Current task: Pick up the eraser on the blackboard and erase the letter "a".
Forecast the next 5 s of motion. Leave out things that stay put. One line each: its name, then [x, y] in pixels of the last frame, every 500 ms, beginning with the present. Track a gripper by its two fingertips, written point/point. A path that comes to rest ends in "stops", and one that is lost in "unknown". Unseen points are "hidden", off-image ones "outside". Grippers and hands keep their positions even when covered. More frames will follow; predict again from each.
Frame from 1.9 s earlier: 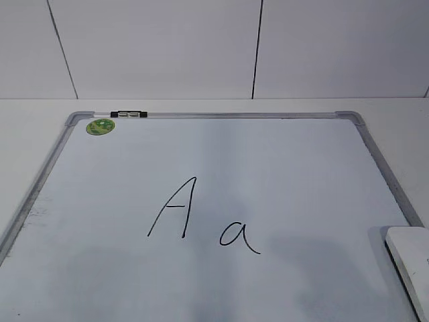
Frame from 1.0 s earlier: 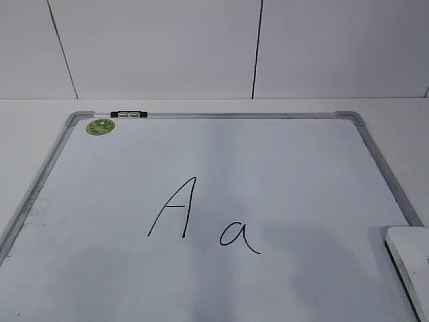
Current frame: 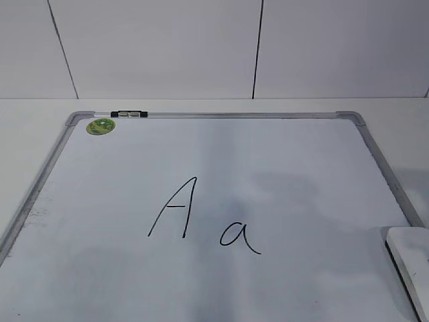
right gripper: outside outside outside outside [425, 286]/[428, 280] [412, 280]/[428, 274] [410, 277]/[428, 272] [407, 279]/[428, 274] [404, 284]/[428, 279] stops

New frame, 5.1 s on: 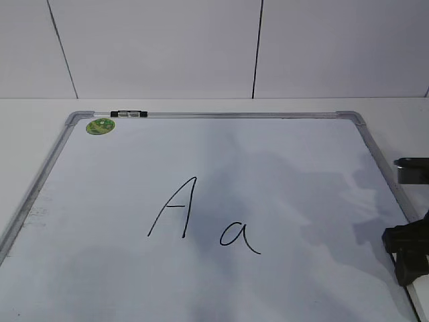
white whiteboard eraser: [426, 275] [426, 275] [426, 275] [426, 275] [413, 254] [400, 232] [380, 211] [332, 196] [322, 188] stops
right gripper: [402, 286]/[428, 280] [401, 287]/[428, 282] [401, 287]/[428, 282] [401, 288]/[428, 283] [387, 265]/[427, 258] [371, 240]/[425, 232] [351, 218]/[414, 206] [304, 205]/[359, 183] [295, 198]/[348, 175] stops

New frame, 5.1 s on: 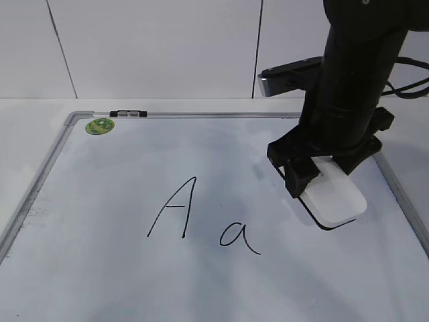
white whiteboard eraser: [321, 187] [321, 187] [321, 187] [321, 187] [321, 188] [315, 201] [298, 212] [280, 223] [277, 228] [276, 232] [268, 236]
left gripper: outside [3, 197]/[17, 194] [10, 200]/[28, 198] [13, 204]/[31, 203] [19, 203]/[29, 203] stops
right gripper: [294, 197]/[347, 174] [294, 197]/[347, 174] [294, 197]/[347, 174] [294, 197]/[347, 174] [294, 198]/[347, 175] [290, 213]/[340, 189] [275, 224]/[322, 199] [259, 234]/[303, 208] [257, 240]/[300, 213] [257, 244]/[299, 218] [251, 250]/[293, 221]

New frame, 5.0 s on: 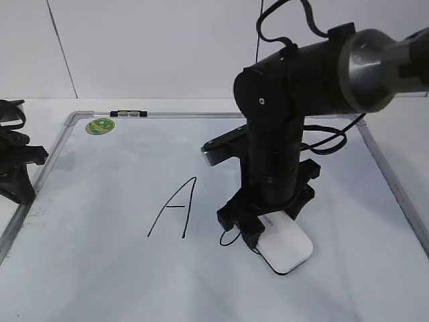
white whiteboard eraser: [269, 235] [257, 244] [252, 253] [251, 256] [262, 235] [277, 194] [338, 143] [388, 133] [392, 154] [387, 175] [386, 185]
right gripper: [252, 249]/[294, 220] [239, 261]/[281, 230] [234, 271]/[276, 238] [233, 275]/[275, 240] [244, 254]/[285, 220] [258, 209]/[298, 179] [313, 153]/[363, 132] [359, 141]/[416, 127] [366, 161]/[420, 152] [363, 182]/[413, 176] [362, 192]/[411, 185]

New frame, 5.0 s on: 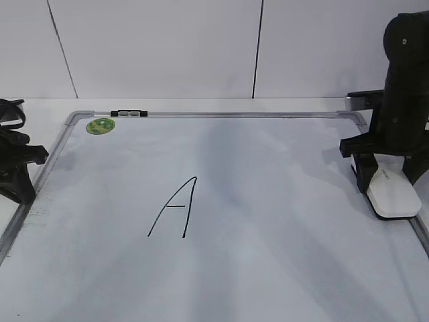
left gripper: [21, 203]/[30, 203] [21, 203]/[30, 203] [21, 203]/[30, 203] [21, 203]/[30, 203] [21, 203]/[30, 203] [18, 195]/[33, 194] [7, 159]/[26, 155] outside outside outside outside
right gripper: [363, 193]/[411, 185] [361, 195]/[410, 188] [361, 195]/[408, 188] [357, 180]/[405, 175] [353, 166]/[401, 163] [352, 149]/[400, 147] [358, 121]/[406, 121] [358, 54]/[407, 59] outside outside outside

